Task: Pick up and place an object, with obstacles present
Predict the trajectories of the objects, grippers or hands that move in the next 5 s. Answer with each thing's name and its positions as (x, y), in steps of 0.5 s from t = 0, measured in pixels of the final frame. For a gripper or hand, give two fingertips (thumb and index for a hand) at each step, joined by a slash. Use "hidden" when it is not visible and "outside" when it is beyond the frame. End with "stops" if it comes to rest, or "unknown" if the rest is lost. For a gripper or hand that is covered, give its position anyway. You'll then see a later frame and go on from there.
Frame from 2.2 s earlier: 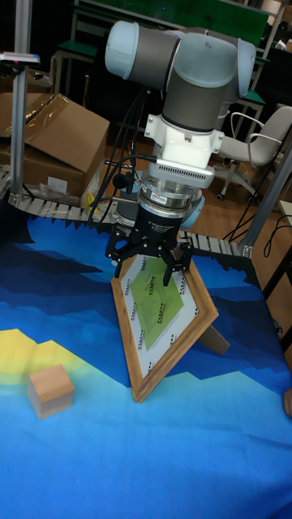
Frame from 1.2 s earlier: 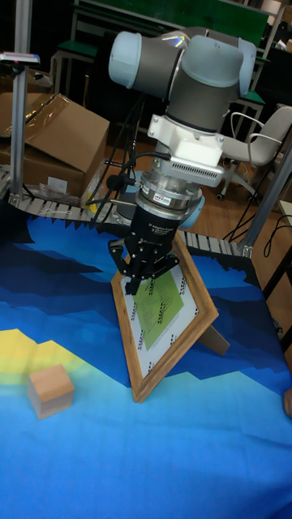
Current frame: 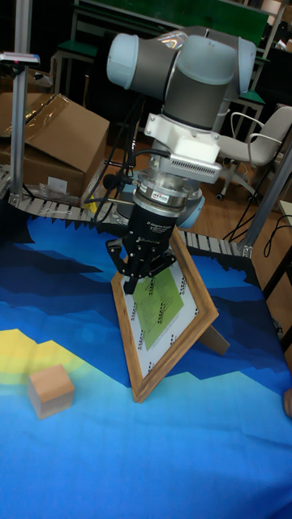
wooden cube: (51, 391) (51, 391) (48, 396) (45, 400) (53, 345) (49, 340) (46, 336) (47, 331) (55, 316) (49, 318) (49, 313)
black two-finger gripper: (126, 292)/(130, 294) (129, 291)/(134, 292) (92, 302)/(104, 302) (56, 313)/(75, 312) (34, 322)/(66, 319) (22, 317)/(59, 315) (13, 314)/(57, 313) (18, 318)/(66, 315) (29, 323)/(79, 317) (25, 325)/(71, 323) (26, 320)/(70, 320)
human hand: outside (273, 434)/(269, 441) (162, 427)/(165, 408) (52, 420)/(61, 375) (57, 365)/(71, 330) (54, 359)/(66, 327) (50, 354)/(63, 325) (52, 350)/(65, 322) (57, 336)/(73, 311) (87, 380)/(83, 361) (105, 407)/(89, 390)

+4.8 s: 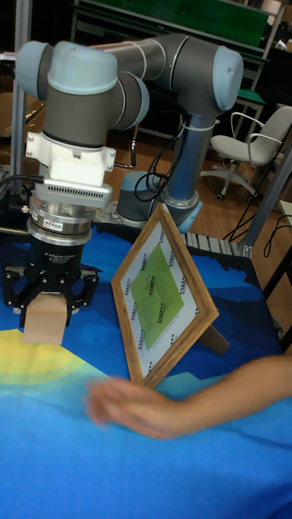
wooden cube: (45, 319) (54, 304) (61, 313) (70, 324) (99, 300) (150, 273) (186, 273) (223, 257) (251, 264) (266, 289) (260, 306)
black two-finger gripper: (22, 327)/(67, 326) (31, 309)/(76, 311) (37, 320)/(83, 320) (45, 334)/(92, 331) (74, 308)/(121, 306) (125, 278)/(171, 280) (159, 279)/(205, 281) (197, 263)/(243, 266) (227, 267)/(271, 271) (243, 292)/(285, 295) (239, 309)/(280, 310)

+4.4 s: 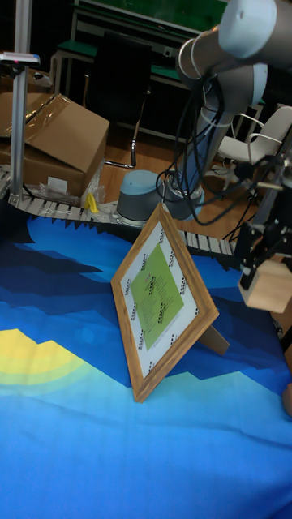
wooden cube: (267, 286) (262, 302) (256, 319) (250, 335) (237, 376) (226, 409) (227, 410) (229, 411) (229, 412) hidden hidden
black two-finger gripper: (244, 288)/(287, 292) (240, 306)/(281, 307) (235, 323)/(275, 322) (230, 340)/(269, 337) (231, 339)/(268, 336) (232, 338)/(266, 335) (216, 310)/(246, 310) (201, 283)/(226, 284) (188, 271)/(207, 273) (171, 269)/(181, 270) (160, 268)/(165, 269)
human hand: outside outside outside (255, 379)/(254, 391) (252, 377)/(246, 391) (250, 375)/(240, 390) (248, 396)/(229, 390) (245, 417)/(218, 390) (244, 425)/(213, 390) outside outside

